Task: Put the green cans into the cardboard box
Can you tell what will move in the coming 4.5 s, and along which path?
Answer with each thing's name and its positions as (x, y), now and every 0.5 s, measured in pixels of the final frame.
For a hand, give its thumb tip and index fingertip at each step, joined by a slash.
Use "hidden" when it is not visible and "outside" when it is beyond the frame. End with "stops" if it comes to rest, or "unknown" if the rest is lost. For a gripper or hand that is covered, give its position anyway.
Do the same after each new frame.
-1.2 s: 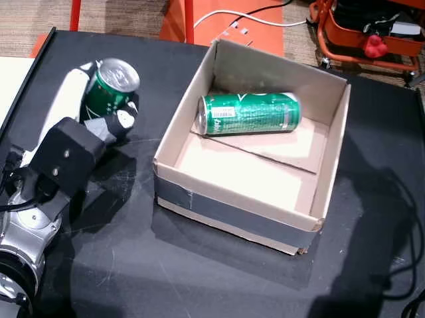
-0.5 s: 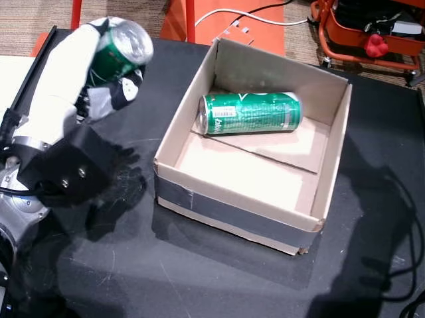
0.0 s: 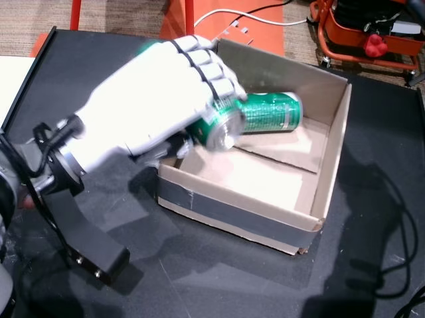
green can: (191, 95) (207, 114) (214, 122) (214, 123) (238, 138) (250, 146) (250, 146) (246, 146) stops
green can: (250, 113) (248, 113) (244, 113) (244, 113) (247, 108) (248, 105) (248, 105) (244, 105) stops
cardboard box: (252, 147) (250, 147) (248, 148) (248, 148) (246, 150) (245, 150) (245, 150) (241, 151) stops
left robot hand: (193, 139)/(245, 99) (209, 157)/(270, 118) (216, 166)/(272, 124) (215, 167)/(278, 124) (208, 179)/(269, 103) (204, 181)/(265, 89) outside outside outside outside

